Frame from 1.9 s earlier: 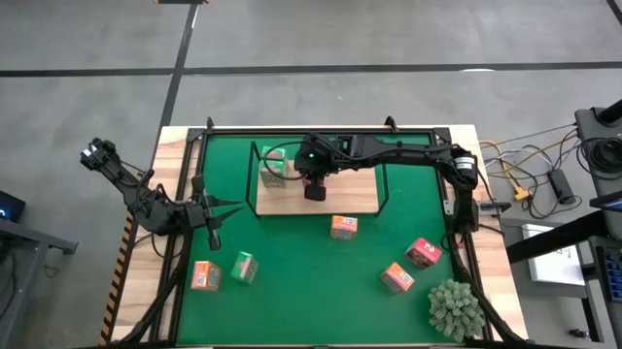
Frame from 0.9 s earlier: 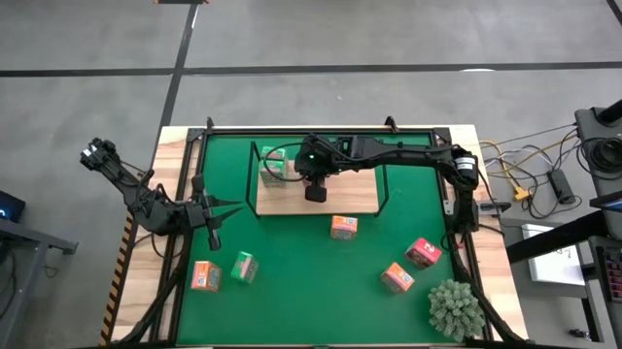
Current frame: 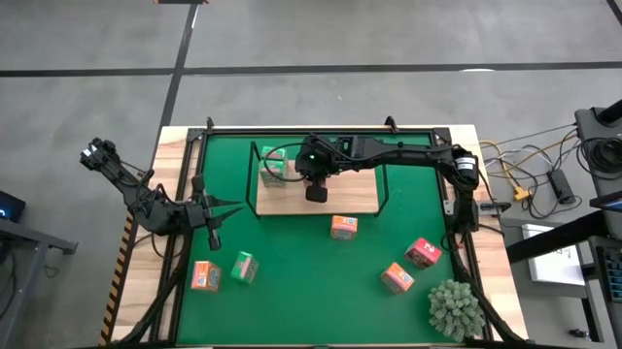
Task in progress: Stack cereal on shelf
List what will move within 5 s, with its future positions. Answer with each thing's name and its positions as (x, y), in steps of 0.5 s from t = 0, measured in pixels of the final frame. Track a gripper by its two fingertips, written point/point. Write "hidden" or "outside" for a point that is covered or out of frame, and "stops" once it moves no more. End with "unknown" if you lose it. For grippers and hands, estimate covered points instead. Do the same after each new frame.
robot's right gripper: (302, 174)/(302, 174) (304, 175)/(304, 175) (310, 172)/(310, 172) (335, 170)/(335, 170) (327, 161)/(327, 161) (327, 162)/(327, 162) (326, 163)/(326, 163) (332, 163)/(332, 163) (327, 164)/(327, 164) (327, 163)/(327, 163) (325, 157)/(325, 157)

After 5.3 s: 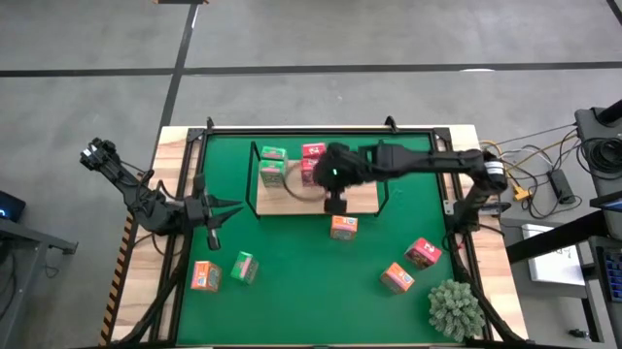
orange cereal box: (344, 228) (344, 228) (344, 228) (343, 228) (343, 228) (342, 211) (347, 179) (351, 155) stops
robot's left gripper: (242, 203)/(243, 206) (252, 216)/(252, 219) (255, 219)/(255, 222) stops
robot's right gripper: (319, 180)/(319, 180) (336, 212)/(336, 212) (345, 224)/(345, 215) (342, 232)/(344, 211) (342, 230)/(344, 216) (343, 227)/(343, 216) (347, 180)/(347, 168) (350, 151)/(350, 140) (350, 151)/(350, 141) (350, 157)/(350, 147) (350, 156)/(350, 146)

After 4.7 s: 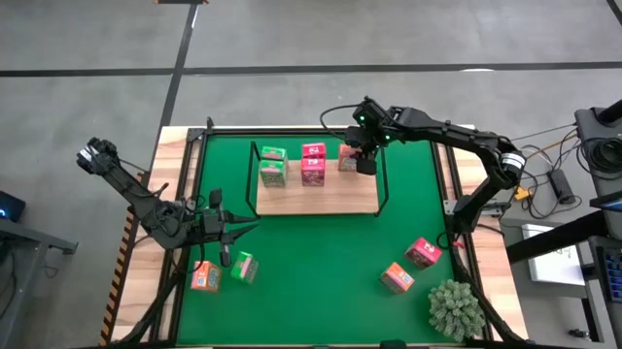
robot's right gripper: (349, 156)/(349, 146) (350, 156)/(350, 146) (351, 158)/(351, 147) (351, 159)/(351, 144) (344, 162)/(347, 148) (365, 259)/(371, 246) (398, 274)/(408, 260) (397, 279)/(407, 265) (392, 276)/(406, 259) (389, 283)/(402, 264) (391, 282)/(400, 269)

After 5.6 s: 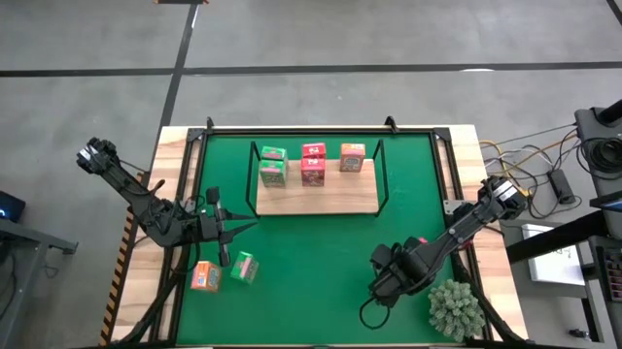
orange cereal box: hidden (364, 279) (342, 253) (346, 219) (349, 185) (351, 172) stops
robot's right gripper: (391, 280)/(398, 269) (379, 282)/(385, 272) (346, 246)/(349, 234) (349, 183)/(348, 171) (350, 174)/(348, 164) stops

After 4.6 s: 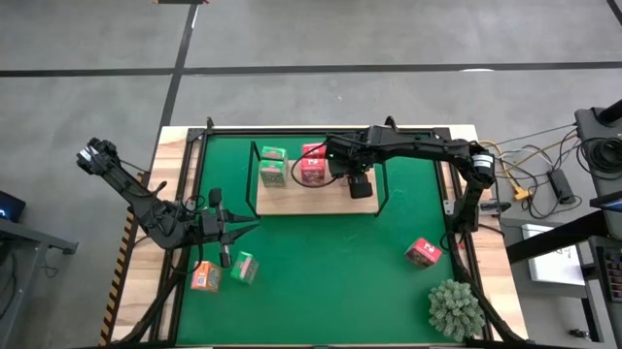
robot's left gripper: (258, 220)/(259, 223) (258, 220)/(259, 223) (258, 220)/(259, 223) (258, 220)/(259, 223) (258, 220)/(259, 223) (258, 220)/(259, 223) (258, 220)/(259, 223) (258, 220)/(259, 223) (264, 234)/(264, 238) (271, 257)/(271, 260) (241, 281)/(245, 284)
robot's right gripper: (350, 177)/(348, 167) (348, 178)/(346, 165) (348, 178)/(346, 161) (337, 166)/(337, 155) (344, 163)/(344, 163) (348, 164)/(348, 164) (348, 163)/(348, 163) (342, 164)/(342, 164) (326, 210)/(326, 210) (325, 235)/(325, 235) (339, 233)/(339, 233)

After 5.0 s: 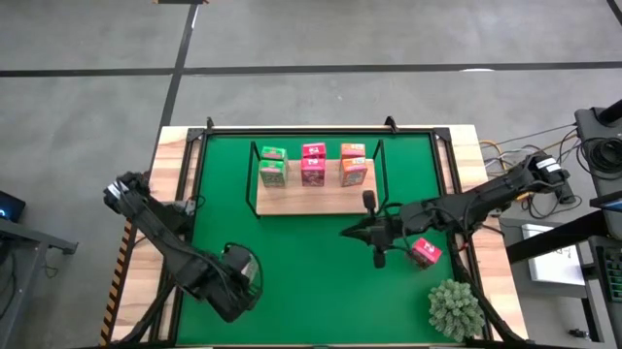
green cereal box: (245, 268) (245, 268) (245, 268) (245, 268) (245, 268) (277, 263) hidden hidden hidden hidden hidden
robot's left gripper: (241, 281)/(245, 284) (234, 255)/(248, 263) (237, 259)/(251, 266) (239, 262)/(253, 270) (240, 265)/(250, 270) (266, 255)/(271, 263) (282, 203)/(281, 213) (277, 196)/(276, 205) (277, 190)/(276, 200) (276, 187)/(275, 201) (282, 182)/(282, 196)

